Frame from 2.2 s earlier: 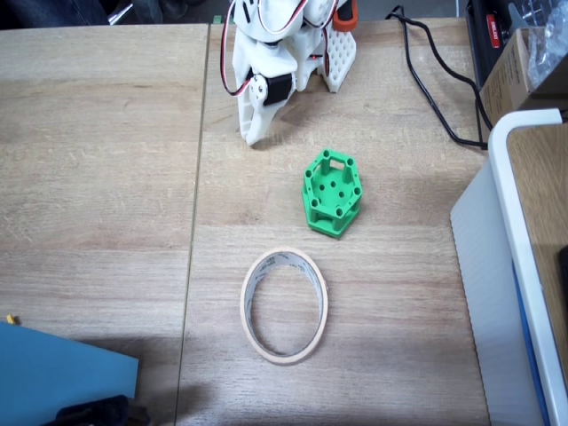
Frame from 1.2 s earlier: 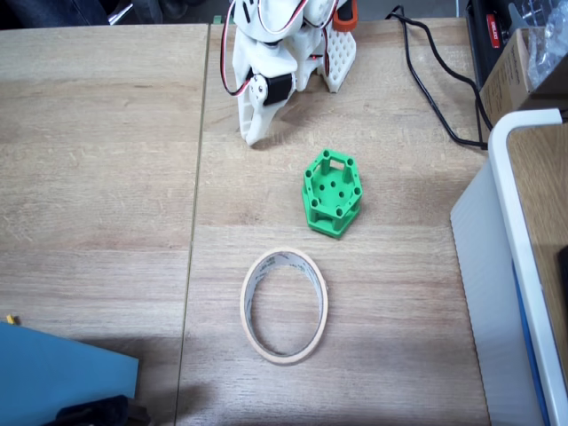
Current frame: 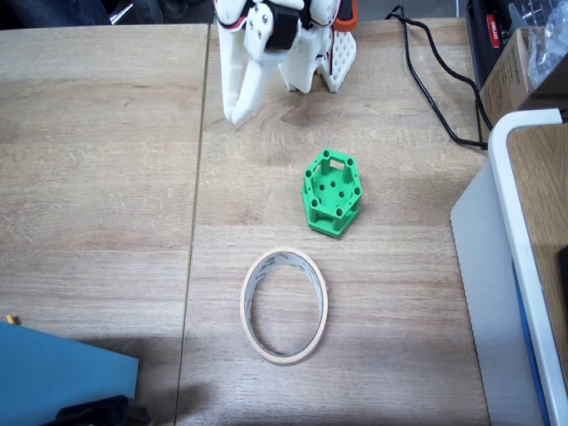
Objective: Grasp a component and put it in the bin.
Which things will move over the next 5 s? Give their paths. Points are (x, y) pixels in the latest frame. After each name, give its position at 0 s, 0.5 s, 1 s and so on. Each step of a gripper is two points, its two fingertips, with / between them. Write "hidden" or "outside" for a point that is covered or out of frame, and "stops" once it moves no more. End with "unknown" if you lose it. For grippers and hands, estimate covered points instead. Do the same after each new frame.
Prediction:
gripper: (239, 139)/(239, 139) (266, 165)/(266, 165) (297, 182)/(305, 173) (310, 155)/(319, 140) (322, 144)/(329, 127) (321, 152)/(328, 135) (323, 168)/(330, 154) (315, 171)/(323, 158) (313, 165)/(321, 152) (313, 158)/(321, 144) (313, 155)/(321, 140)

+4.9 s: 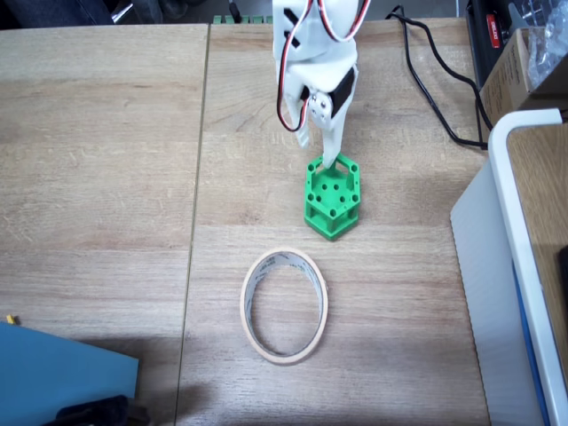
green hexagonal plastic component: (332, 197) (328, 198) (328, 199) (321, 212) (308, 233) (296, 242) (268, 261) (259, 276) (259, 285) (262, 297) (269, 313)
gripper: (313, 156)/(321, 141) (315, 186)/(323, 172) (315, 189)/(316, 189) (314, 203)/(314, 203) (315, 209)/(315, 209) (315, 238)/(316, 237) (276, 249)/(276, 249) (268, 255)/(268, 255) (265, 268)/(265, 268) (264, 272)/(265, 272) (279, 290)/(279, 290)

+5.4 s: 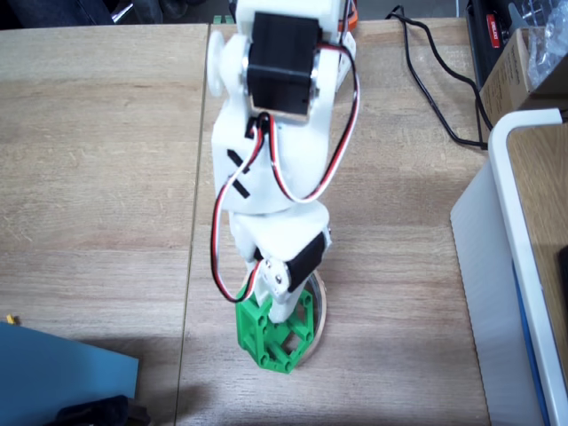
green hexagonal plastic component: (274, 326) (279, 315) (285, 305) stops
gripper: (286, 291)/(286, 290) (287, 276)/(294, 268) (286, 270)/(299, 256) (281, 261)/(296, 247) (194, 195)/(196, 195) (165, 133)/(165, 133) (198, 133)/(198, 133) (226, 131)/(226, 131) (245, 120)/(245, 120) (238, 128)/(238, 128) (232, 132)/(232, 131)

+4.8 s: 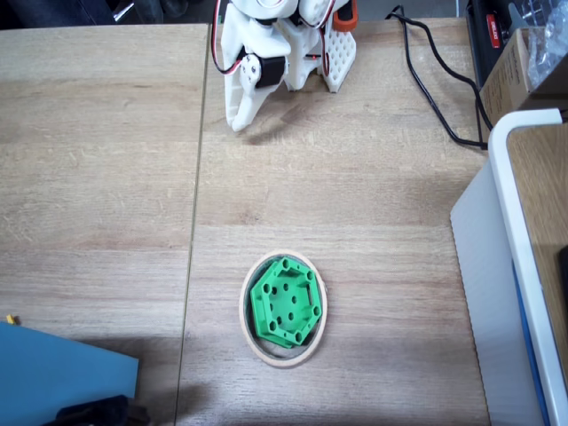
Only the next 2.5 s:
gripper: (232, 132)/(232, 131) (240, 135)/(240, 134) stops

